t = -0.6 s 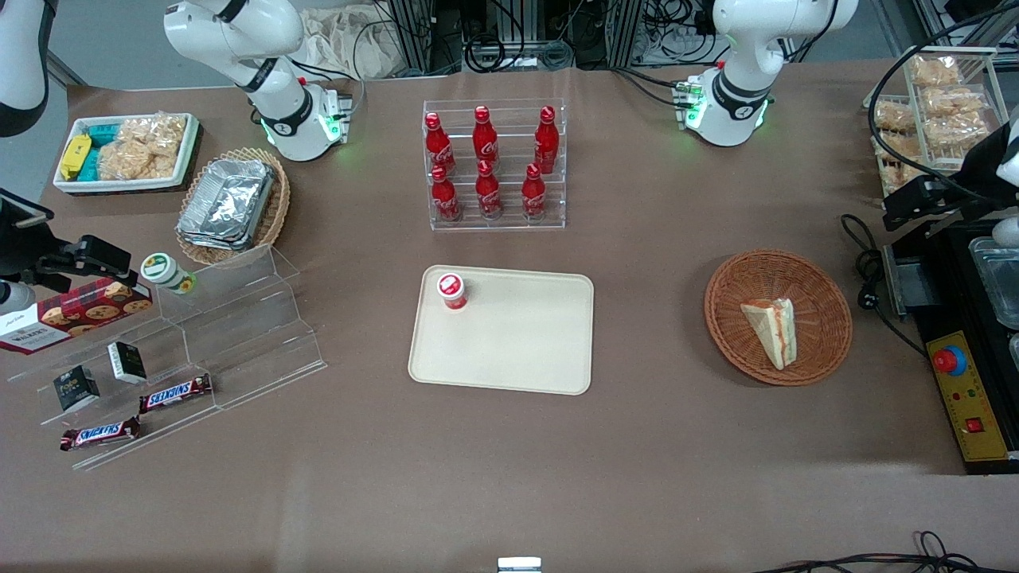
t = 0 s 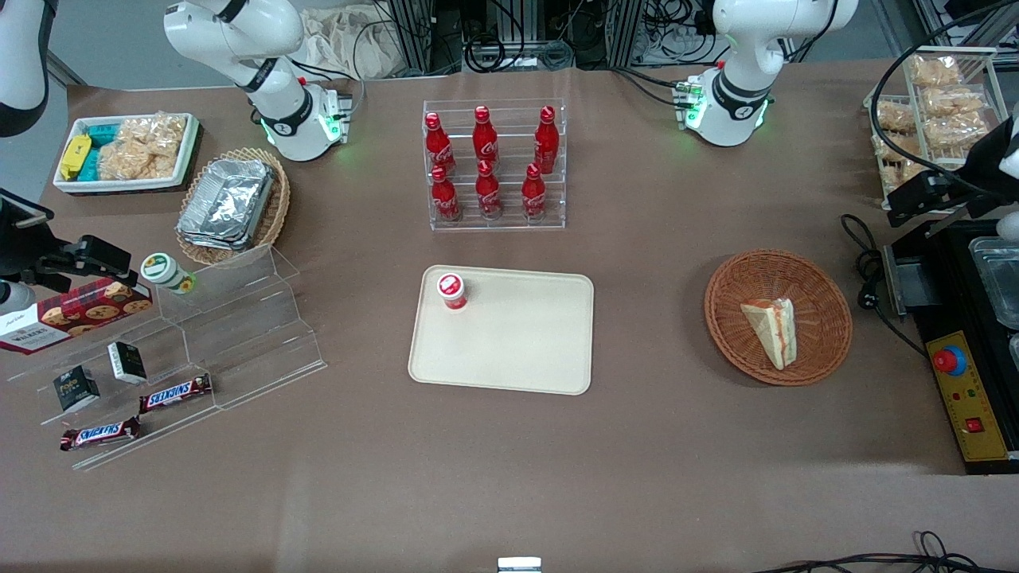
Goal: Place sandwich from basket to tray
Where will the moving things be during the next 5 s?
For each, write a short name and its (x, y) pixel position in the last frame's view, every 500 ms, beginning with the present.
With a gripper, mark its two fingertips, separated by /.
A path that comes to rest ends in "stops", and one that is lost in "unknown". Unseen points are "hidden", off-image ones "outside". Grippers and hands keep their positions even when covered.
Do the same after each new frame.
wrapped triangular sandwich: (772, 329) (772, 329) (772, 329) (772, 329) (772, 329) (776, 334) (784, 338) (823, 332) (815, 271) (682, 250) hidden
gripper: (894, 231)/(965, 222) (856, 272)/(915, 258) (803, 320)/(850, 303) (784, 336)/(824, 318) (767, 348)/(803, 330) (765, 349)/(792, 335) (781, 358)/(794, 351) (823, 356)/(838, 350) (814, 285)/(834, 281) (666, 240)/(687, 236) (574, 302)/(592, 299)

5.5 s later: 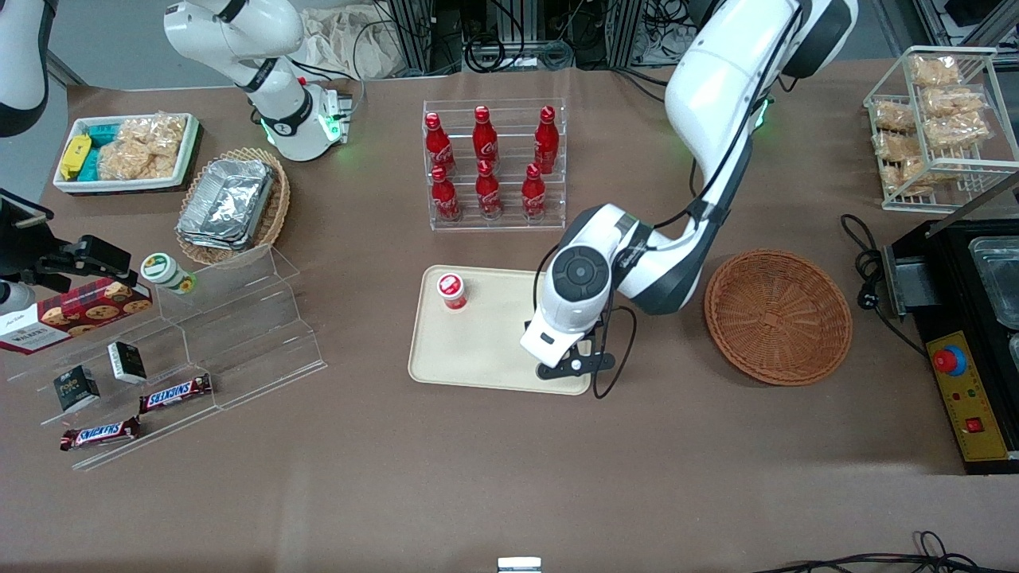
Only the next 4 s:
gripper: (554, 343)/(569, 340) (552, 343)/(567, 341) (537, 351)/(574, 344) (552, 339)/(601, 320) (683, 290)/(739, 266) (809, 277)/(869, 254) (897, 266)/(963, 253) (939, 260)/(1006, 251) (904, 260)/(972, 255)

